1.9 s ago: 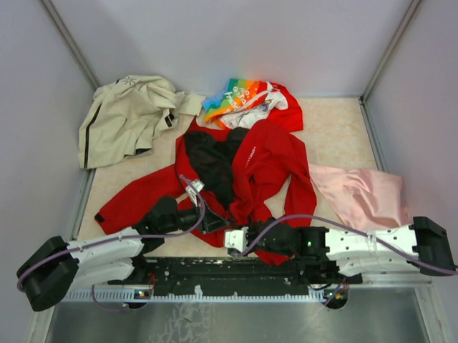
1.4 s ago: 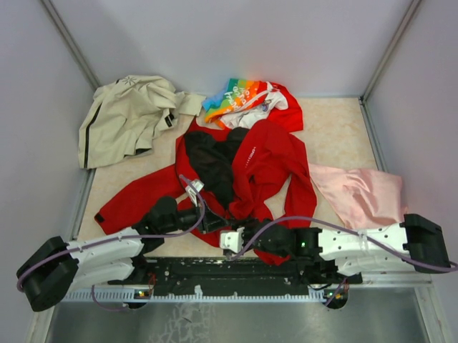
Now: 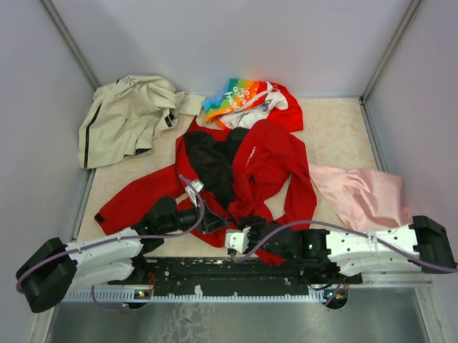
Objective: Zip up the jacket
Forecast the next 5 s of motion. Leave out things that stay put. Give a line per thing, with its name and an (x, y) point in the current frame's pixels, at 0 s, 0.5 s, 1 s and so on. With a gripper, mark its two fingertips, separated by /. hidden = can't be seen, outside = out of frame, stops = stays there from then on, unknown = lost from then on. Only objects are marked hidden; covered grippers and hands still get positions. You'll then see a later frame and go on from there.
robot's right gripper: (236, 226)/(237, 218) (236, 229)/(237, 222) (236, 221)/(236, 220) (238, 221)/(238, 219) (236, 221)/(237, 218) (234, 223)/(235, 219) (237, 220)/(237, 220) (236, 224)/(236, 224) (229, 219)/(229, 219) (234, 228)/(234, 222) (236, 232)/(236, 228)

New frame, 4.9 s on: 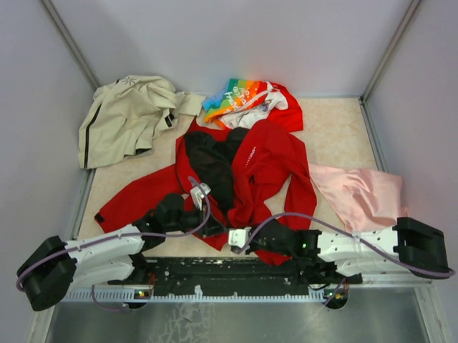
robot's right gripper: (236, 232)/(236, 228) (233, 230)/(234, 225) (233, 229)/(234, 225) (237, 227)/(237, 227) (238, 228)/(238, 228) (234, 226)/(234, 226) (225, 223)/(225, 223) (221, 215)/(221, 215) (221, 224)/(221, 218) (222, 228)/(221, 221) (222, 229)/(222, 223)

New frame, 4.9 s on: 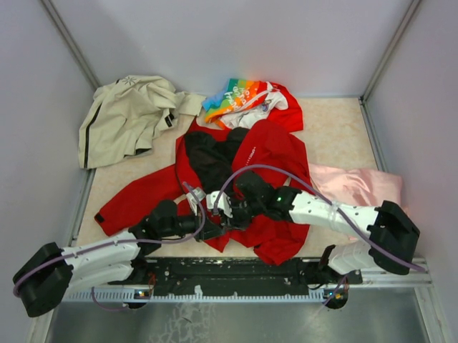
robot's left gripper: (225, 231)/(225, 231) (224, 233)/(224, 233) (224, 235)/(224, 235) (225, 234)/(225, 234) (214, 224)/(220, 228) (203, 223)/(210, 221) (204, 225)/(208, 221) (207, 222)/(209, 219) (209, 225)/(209, 225) (209, 225)/(209, 225) (217, 204)/(217, 204)
robot's right gripper: (223, 229)/(222, 222) (221, 230)/(220, 226) (220, 231)/(220, 231) (220, 227)/(220, 227) (213, 222)/(213, 222) (202, 220)/(202, 220) (200, 216)/(200, 216) (198, 215)/(198, 215) (201, 216)/(201, 216) (206, 213)/(206, 213) (220, 198)/(220, 198)

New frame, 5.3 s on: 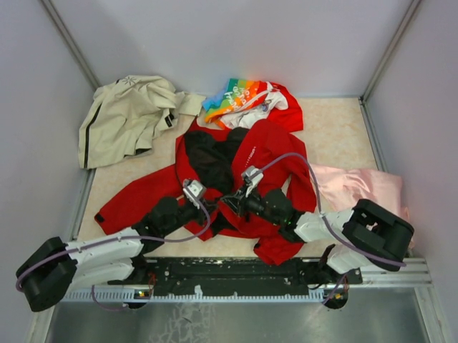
robot's left gripper: (217, 204)/(218, 204) (208, 210)/(215, 212) (209, 211)/(213, 209) (211, 210)/(214, 209) (214, 212)/(214, 212) (213, 223)/(213, 223) (214, 222)/(214, 222) (215, 218)/(215, 218) stops
robot's right gripper: (222, 197)/(222, 197) (218, 204)/(218, 204) (219, 209)/(219, 209) (219, 209)/(219, 209) (220, 209)/(220, 209) (227, 202)/(227, 202) (218, 212)/(220, 207) (218, 212)/(220, 207) (219, 214)/(221, 210) (217, 213)/(218, 211) (222, 216)/(223, 213)

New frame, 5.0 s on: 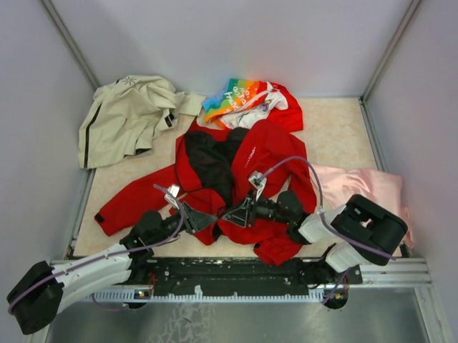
robot's left gripper: (217, 217)/(217, 217) (217, 217)/(217, 217) (218, 217)/(218, 217) (217, 228)/(217, 228) (213, 234)/(213, 234) (201, 209)/(211, 210) (201, 206)/(212, 206) (200, 202)/(212, 204) (220, 215)/(226, 216) (218, 213)/(218, 213) (207, 166)/(207, 166)
robot's right gripper: (222, 216)/(224, 213) (222, 216)/(223, 215) (222, 217)/(222, 217) (228, 211)/(228, 211) (231, 208)/(231, 208) (227, 199)/(227, 199) (224, 206)/(224, 206) (224, 204)/(224, 204) (224, 204)/(224, 204) (227, 178)/(227, 178) (247, 119)/(247, 119)

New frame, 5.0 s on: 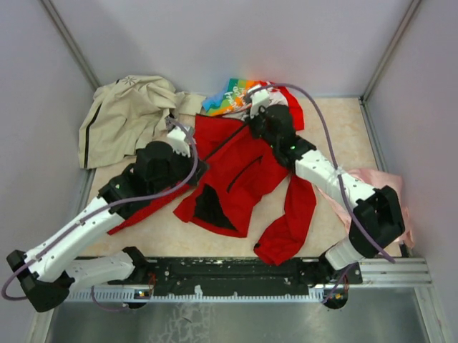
red jacket with black lining: (231, 182) (231, 176) (234, 188) (232, 190) (230, 192) (230, 192) (229, 192) (218, 200) stops
robot's left gripper: (207, 165)/(207, 165) (192, 122)/(192, 122) (197, 213)/(200, 213) (186, 188)/(198, 191) (208, 193)/(219, 197) (227, 189)/(234, 192) (237, 197)/(237, 197) (222, 208)/(222, 208) (212, 201)/(212, 201) (204, 190)/(204, 190) (201, 220)/(203, 220)
robot's right gripper: (248, 118)/(248, 118) (263, 92)/(263, 92) (249, 187)/(249, 187) (243, 192)/(243, 192) (241, 184)/(241, 184) (238, 185)/(238, 185) (239, 183)/(239, 183) (252, 164)/(252, 164) (273, 145)/(273, 145) (289, 119)/(289, 119) (251, 146)/(260, 143)

